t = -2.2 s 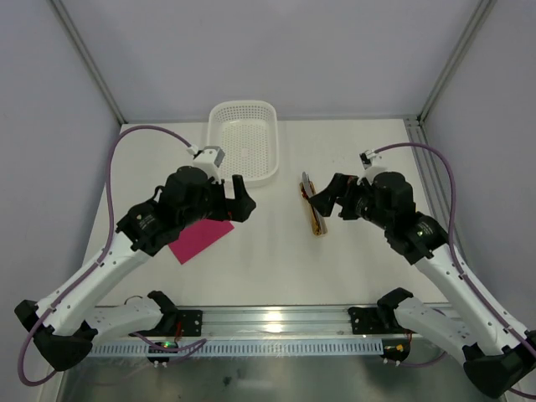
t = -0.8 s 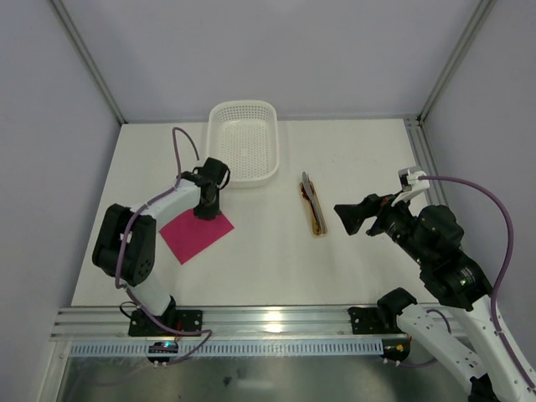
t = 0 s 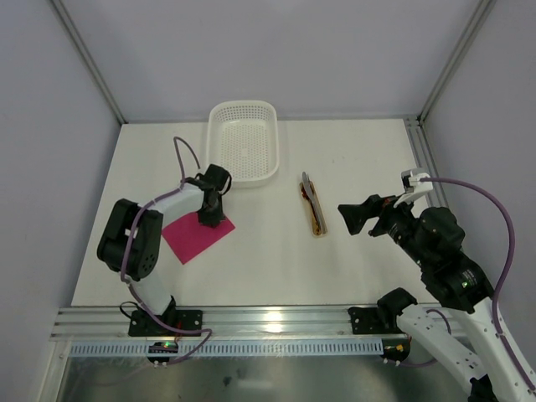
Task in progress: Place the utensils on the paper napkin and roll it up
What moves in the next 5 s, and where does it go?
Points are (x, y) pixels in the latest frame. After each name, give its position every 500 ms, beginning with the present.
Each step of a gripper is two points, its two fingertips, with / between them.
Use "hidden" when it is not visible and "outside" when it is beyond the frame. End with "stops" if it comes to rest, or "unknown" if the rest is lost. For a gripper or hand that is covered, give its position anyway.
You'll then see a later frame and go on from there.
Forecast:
pink paper napkin: (196, 229) (218, 234) (247, 234) (255, 232) (255, 232) (260, 234) (262, 238) stops
robot's left gripper: (214, 226)/(215, 226) (235, 233)/(236, 233) (267, 235)/(267, 235) (280, 220)/(281, 220) (241, 231)/(242, 231) (247, 239)/(248, 239) (249, 248)/(251, 248) (237, 216)/(265, 212) (220, 206)/(248, 208) stops
robot's right gripper: (340, 205)/(368, 199) (342, 205)/(370, 199) (348, 209)/(376, 204) (349, 209)/(377, 205) (325, 200)/(348, 200) (320, 189)/(340, 189) (319, 191)/(332, 191) (311, 193)/(318, 192) (310, 199)/(316, 197) stops

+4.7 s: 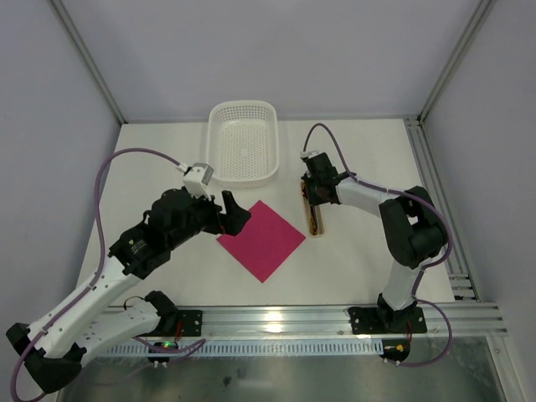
silver knife: (312, 203) (316, 203) (277, 217) (271, 220) (266, 222) stops
robot's left gripper: (222, 208)/(250, 213) (209, 208)/(236, 205) (196, 211)/(222, 203) (195, 213)/(222, 205) (195, 212)/(221, 205) (194, 212)/(221, 205) (194, 212)/(221, 205) (193, 212)/(220, 205) (193, 213)/(219, 205) (202, 211)/(227, 205) (214, 207)/(235, 203)
robot's right gripper: (312, 201)/(314, 200) (314, 194)/(316, 194) (274, 211)/(276, 211) (265, 218)/(267, 217) (264, 220)/(266, 220) (263, 218)/(265, 218) (265, 220)/(267, 220) (265, 220)/(268, 220) (264, 220)/(269, 220) (297, 190)/(302, 190) (313, 197)/(316, 197)

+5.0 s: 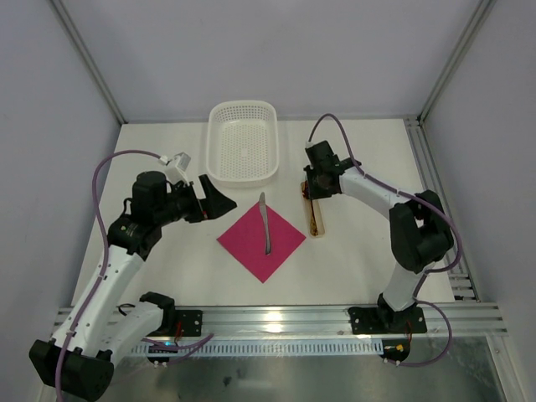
dark purple fork: (312, 205) (313, 205) (314, 205) (312, 202) (287, 207) (264, 219) (261, 222) stops
robot's left gripper: (214, 207)/(235, 203) (213, 208)/(235, 204) (213, 208)/(234, 204) (210, 208)/(232, 203) (204, 211)/(228, 206) (201, 214)/(226, 208) (201, 213)/(225, 208) (201, 213)/(225, 208) (201, 213)/(225, 208) (196, 211)/(221, 204) (208, 210)/(231, 206)
robot's right gripper: (313, 197)/(316, 197) (312, 203)/(315, 202) (313, 205)/(314, 205) (315, 197)/(315, 197) (277, 210)/(278, 210) (263, 215)/(263, 215) (259, 219)/(259, 219) (260, 224)/(261, 224) (259, 224)/(261, 223) (263, 215)/(264, 215) (311, 205)/(313, 205)

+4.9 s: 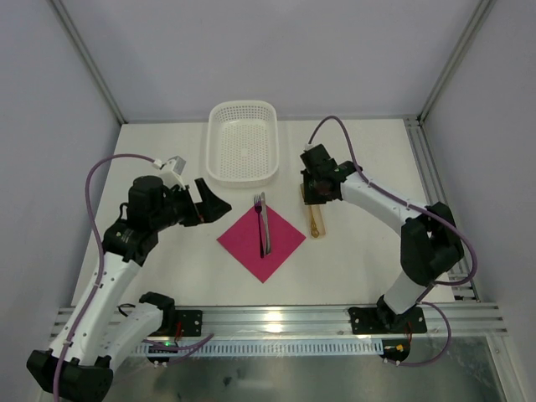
gold spoon: (311, 209) (311, 209) (312, 208) (314, 205) (294, 208) (267, 218) (265, 222) stops
robot's right gripper: (307, 203)/(309, 203) (313, 210)/(315, 210) (312, 213)/(314, 213) (315, 208)/(315, 208) (292, 211)/(292, 211) (268, 222)/(269, 222) (264, 224)/(265, 224) (266, 226)/(266, 226) (265, 226)/(266, 226) (265, 224)/(267, 224) (270, 242)/(282, 241)

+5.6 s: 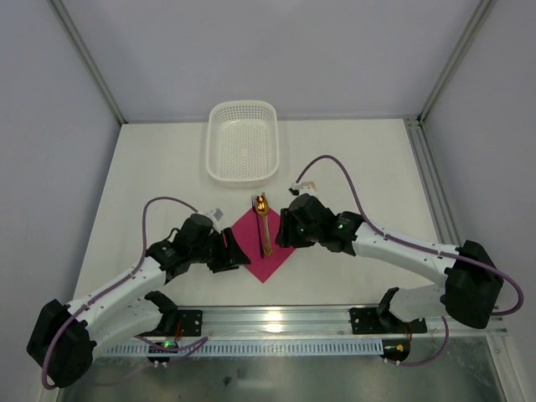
robot's left gripper: (238, 265)/(249, 261) (242, 266)/(253, 260) (243, 270)/(255, 264) (250, 267)/(260, 261) (250, 263)/(261, 257) (250, 261)/(260, 255) (249, 260)/(259, 255) (248, 259)/(259, 254) (241, 253)/(254, 247) (230, 252)/(243, 247) (237, 257)/(243, 255)
robot's right gripper: (277, 241)/(290, 240) (287, 247)/(300, 246) (287, 246)/(300, 245) (289, 248)/(302, 247) (285, 254)/(298, 252) (271, 270)/(282, 262) (265, 278)/(274, 268) (261, 273)/(269, 264) (265, 267)/(266, 266) (260, 257)/(260, 257) (262, 251)/(263, 251)

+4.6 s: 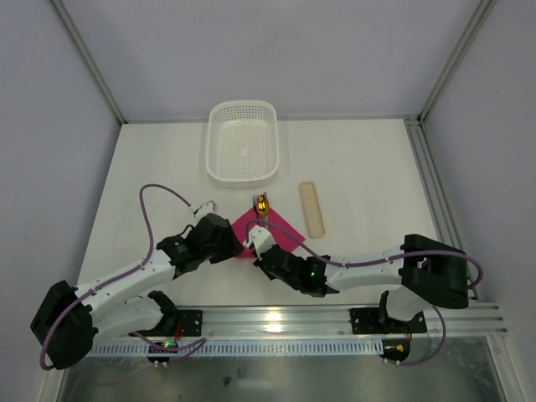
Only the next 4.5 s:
robot's left gripper: (229, 252)/(242, 247) (239, 258)/(244, 256) (250, 259)/(255, 257) (254, 253)/(259, 251) (256, 247)/(261, 246) (256, 244)/(261, 243) (257, 244)/(262, 242) (262, 243)/(267, 241) stops
robot's right gripper: (261, 256)/(261, 256) (263, 250)/(263, 250) (264, 249)/(268, 245) (265, 245)/(268, 243) (269, 249)/(271, 248) (271, 248)/(273, 247) (271, 250)/(272, 249) (271, 249)/(273, 249) (273, 239)/(287, 237) (283, 236)/(303, 240)

